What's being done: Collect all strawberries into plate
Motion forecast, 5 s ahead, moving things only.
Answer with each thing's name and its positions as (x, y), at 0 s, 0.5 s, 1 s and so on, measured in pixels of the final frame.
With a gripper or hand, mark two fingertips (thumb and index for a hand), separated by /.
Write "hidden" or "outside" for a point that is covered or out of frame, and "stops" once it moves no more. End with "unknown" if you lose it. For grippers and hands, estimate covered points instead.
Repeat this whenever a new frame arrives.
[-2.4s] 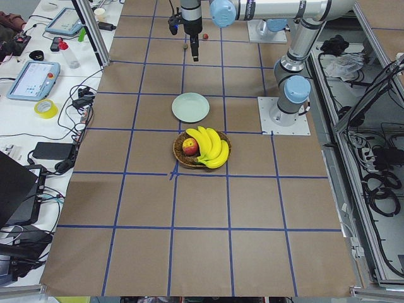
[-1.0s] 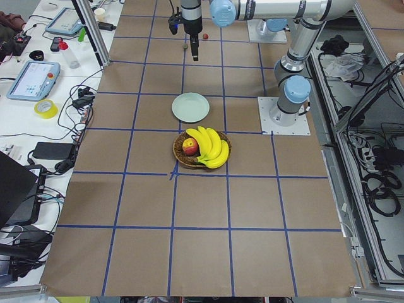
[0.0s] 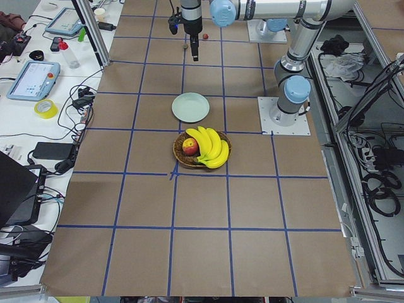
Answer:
small red strawberry: (186, 46) (186, 46) (186, 46) (186, 47) (186, 49) (187, 56) (191, 64) (197, 73) (201, 80) stops
robot's right gripper: outside (183, 8)/(184, 0) (182, 39)/(183, 32) (183, 48)/(185, 41) (184, 50)/(185, 47) (184, 55)/(185, 52) (195, 71)/(195, 69) (199, 79)/(200, 76) (197, 65)/(199, 58) (197, 42)/(197, 34) (203, 40)/(202, 32)

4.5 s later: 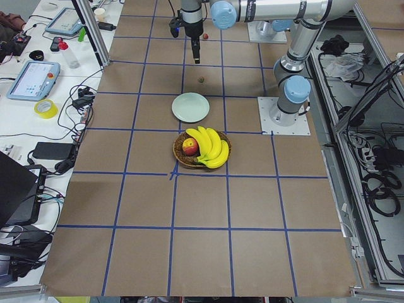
small red strawberry: (205, 37) (205, 37) (206, 36) (205, 42) (202, 54) (199, 67) (198, 74) stops
robot's right gripper: (196, 43)/(197, 35) (202, 40)/(202, 32) (206, 41)/(204, 35) (205, 39)/(204, 36) (201, 48)/(201, 46) (196, 68)/(197, 66) (197, 72)/(199, 67) (189, 46)/(190, 37) (192, 27)/(191, 20) (197, 27)/(195, 21) (197, 27)/(197, 25)

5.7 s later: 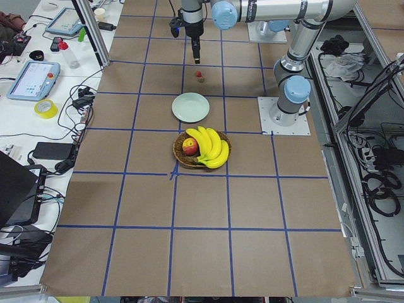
small red strawberry: hidden hidden (207, 71) (212, 74) (217, 77) stops
robot's left gripper: (198, 64)/(197, 52) (198, 64)/(197, 52) (196, 63)/(195, 51) (196, 64)/(195, 52) (197, 67)/(196, 54) (197, 72)/(196, 60) (194, 71)/(196, 59) (193, 73)/(197, 61) (195, 77)/(200, 65) (197, 80)/(202, 70) (198, 79)/(202, 72)
robot's right gripper: (196, 42)/(196, 40) (198, 64)/(199, 62) (205, 70)/(207, 68) (197, 56)/(199, 50) (187, 24)/(190, 18) outside outside outside outside outside outside

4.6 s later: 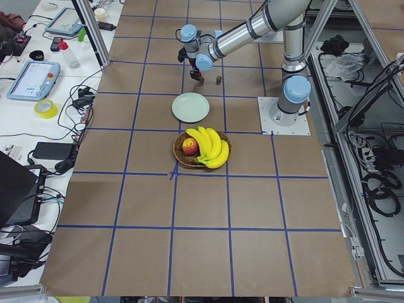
small red strawberry: (198, 74) (198, 74) (198, 75) (196, 74) (193, 71) (191, 73) (190, 88) (190, 103) (190, 107) stops
robot's left gripper: (197, 80)/(202, 70) (198, 79)/(201, 72) (198, 79)/(201, 72) (197, 78)/(201, 71) (197, 78)/(199, 74) (188, 70)/(190, 65) (179, 79)/(182, 75) (189, 105)/(191, 100) (191, 113)/(195, 104) (187, 101)/(191, 87) (195, 80)/(195, 67)

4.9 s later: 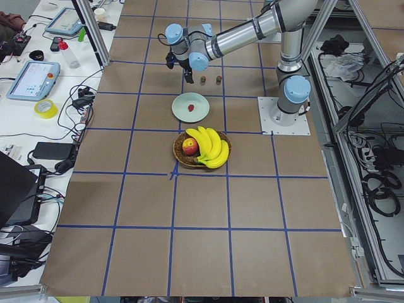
small red strawberry: (203, 79) (203, 79) (202, 79) (202, 78) (202, 78) (201, 78) (201, 78) (201, 78) (201, 78) (199, 79) (194, 81)
robot's left gripper: (192, 83)/(193, 70) (201, 80)/(200, 67) (205, 82)/(205, 72) (206, 82)/(206, 73) (203, 75)/(203, 75) (198, 68)/(198, 67) (198, 74)/(196, 64) (200, 81)/(196, 70) (201, 81)/(198, 73) (201, 79)/(200, 75) (191, 74)/(190, 70)

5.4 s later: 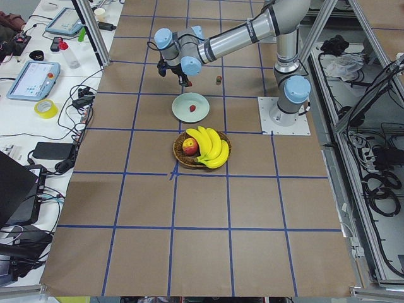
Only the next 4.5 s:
small red strawberry: (189, 83) (191, 95) (188, 101) (180, 104) stops
small red strawberry: (219, 78) (219, 78) (219, 78) (219, 78) (219, 78) (219, 78) (218, 78) (212, 75) (204, 74) (197, 74)
person's hand: outside outside outside outside (27, 3)/(35, 6) (32, 5)/(38, 4) (38, 8)/(40, 3) stops
robot's left gripper: (188, 88)/(187, 83) (192, 100)/(192, 96) (191, 102)/(191, 93) (197, 85)/(195, 73) (214, 77)/(213, 66) (220, 82)/(220, 71) (222, 80)/(222, 74) (217, 75)/(217, 75) (208, 73)/(208, 73) (194, 81)/(194, 81)

